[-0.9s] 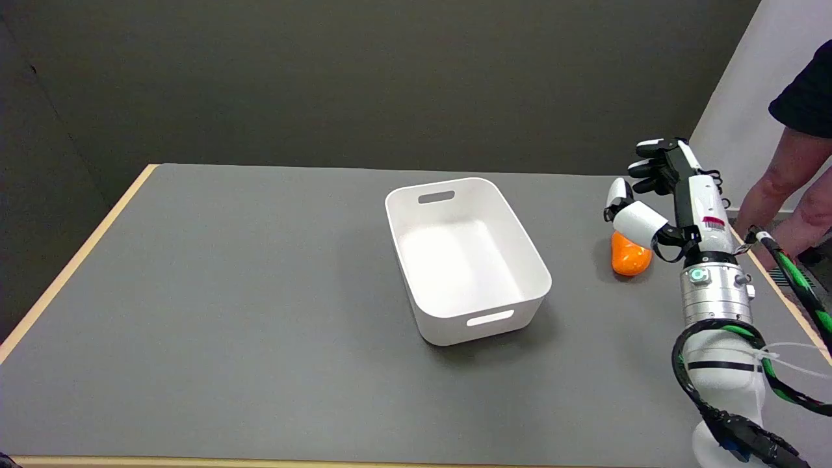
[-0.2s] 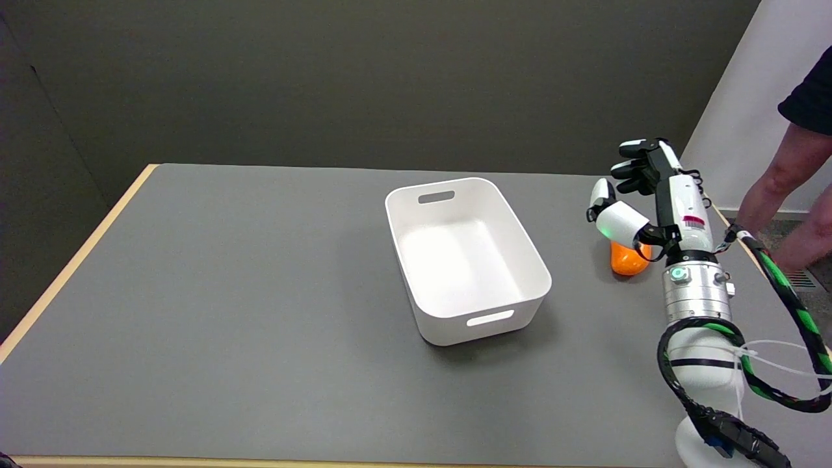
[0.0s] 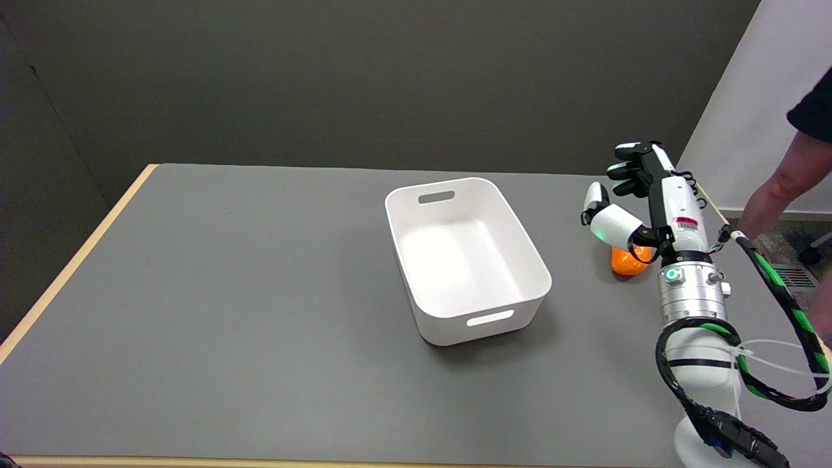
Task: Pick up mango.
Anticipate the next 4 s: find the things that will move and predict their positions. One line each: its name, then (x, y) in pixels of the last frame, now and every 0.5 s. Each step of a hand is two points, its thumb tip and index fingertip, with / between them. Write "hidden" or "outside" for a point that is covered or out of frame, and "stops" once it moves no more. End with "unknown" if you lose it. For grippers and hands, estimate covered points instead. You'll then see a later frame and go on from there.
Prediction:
orange mango: (630, 248) (630, 248) (630, 248) (630, 248) (630, 248) (622, 248) (612, 248) (603, 248) (596, 213)
five-fingered robot hand: (595, 185)/(616, 149) (608, 197)/(641, 174) (622, 208)/(669, 195) (626, 227)/(678, 220) (608, 237)/(659, 230) (595, 244)/(643, 229) (584, 251)/(628, 227) (575, 253)/(616, 225) (565, 217)/(607, 186)

